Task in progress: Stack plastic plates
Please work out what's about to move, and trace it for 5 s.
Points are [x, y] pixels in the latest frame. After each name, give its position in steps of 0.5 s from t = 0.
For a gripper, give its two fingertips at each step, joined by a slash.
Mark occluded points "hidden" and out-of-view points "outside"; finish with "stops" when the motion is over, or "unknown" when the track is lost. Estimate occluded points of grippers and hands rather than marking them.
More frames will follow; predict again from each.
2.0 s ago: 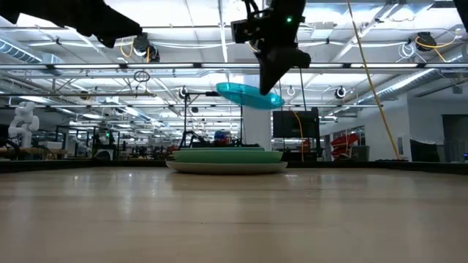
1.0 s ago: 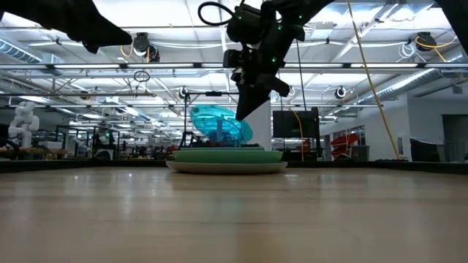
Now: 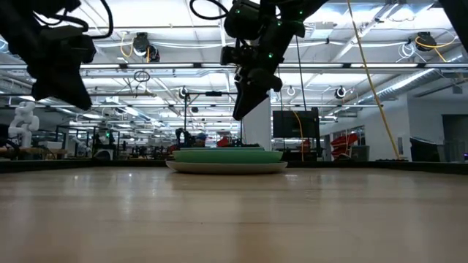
robot's left gripper: [88, 109]/[90, 105] [20, 132]/[16, 128] [16, 132]/[12, 128] [25, 131]/[21, 127] [35, 132]/[31, 129] [16, 124]/[10, 119] outside outside [32, 158]/[10, 162] [70, 140]/[57, 141] outside
robot's right gripper: [238, 117]/[237, 116] [248, 121]/[246, 120] [226, 108]/[226, 108] [209, 101]/[209, 101] [219, 122]/[218, 121] [215, 122]/[215, 123] [212, 122]/[212, 123] [214, 127]/[215, 127] [216, 131]/[217, 131] [233, 77]/[234, 82] [213, 88]/[219, 96]

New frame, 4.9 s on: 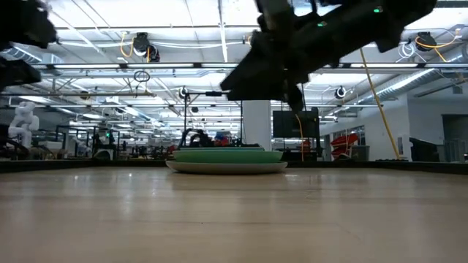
translucent pink plate: hidden hidden hidden [4, 176] [6, 176] [7, 176] [7, 176] [7, 176] [11, 174] [28, 167] [55, 156]
robot's left gripper: outside outside outside [8, 168]/outside [37, 125]/[7, 130] [54, 143]/[28, 143] [60, 158]/[37, 158] [56, 174]/[30, 175] [47, 177]/[40, 177] [48, 173]/[48, 173] [88, 135]/[88, 135]
robot's right gripper: [225, 87]/[230, 96] [178, 85]/[184, 91] [183, 90]/[189, 95] [184, 92]/[191, 97] [192, 104]/[197, 106] [210, 125]/[214, 124] [230, 142]/[233, 141] [233, 144]/[235, 142] [234, 145]/[237, 143] [239, 148]/[241, 146] [238, 146]/[241, 144]

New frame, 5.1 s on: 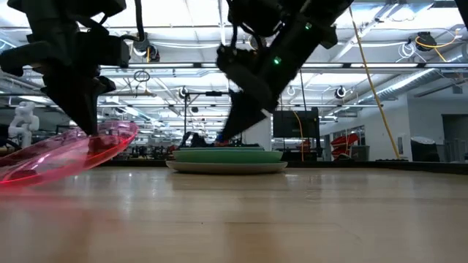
translucent pink plate: [61, 154] [78, 152] [87, 151] [114, 147] [125, 145] [129, 145] [139, 143] [177, 140] [226, 137] [235, 139] [234, 141]
robot's left gripper: [92, 133]/[92, 133] [100, 131]/[100, 131] [104, 130]/[104, 130] [117, 125]/[117, 125] [124, 121]/[124, 121] [126, 120]/[125, 120] [128, 106]/[126, 105] [138, 59]/[136, 58] [142, 58]/[139, 59] [145, 67]/[144, 68] [143, 71]/[142, 72]
robot's right gripper: [226, 139]/[230, 138] [174, 105]/[183, 114] [158, 103]/[170, 117] [165, 129]/[177, 139] [163, 122]/[174, 131] [167, 125]/[169, 126] [168, 128]/[169, 129] [210, 95]/[211, 97] [250, 122]/[250, 123] [250, 128]/[251, 130] [246, 126]/[251, 131]

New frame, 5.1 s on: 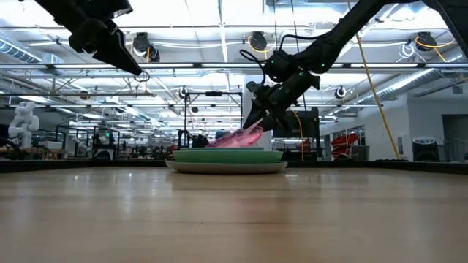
robot's left gripper: [141, 73]/[140, 73] [141, 72]/[140, 73] [140, 77]/[138, 77] [129, 62]/[127, 60] [121, 65]/[118, 63] [120, 75]/[119, 73] [120, 82]/[120, 81] [120, 83]/[120, 82] [120, 83]/[120, 83] stops
robot's right gripper: [245, 126]/[250, 132] [239, 127]/[246, 133] [239, 115]/[243, 119] [279, 98]/[279, 102] [315, 91]/[313, 94] [326, 90]/[325, 91] [334, 122]/[334, 126] [336, 124]/[336, 125] [349, 101]/[349, 100] [357, 82]/[353, 80] [359, 80]/[353, 77]

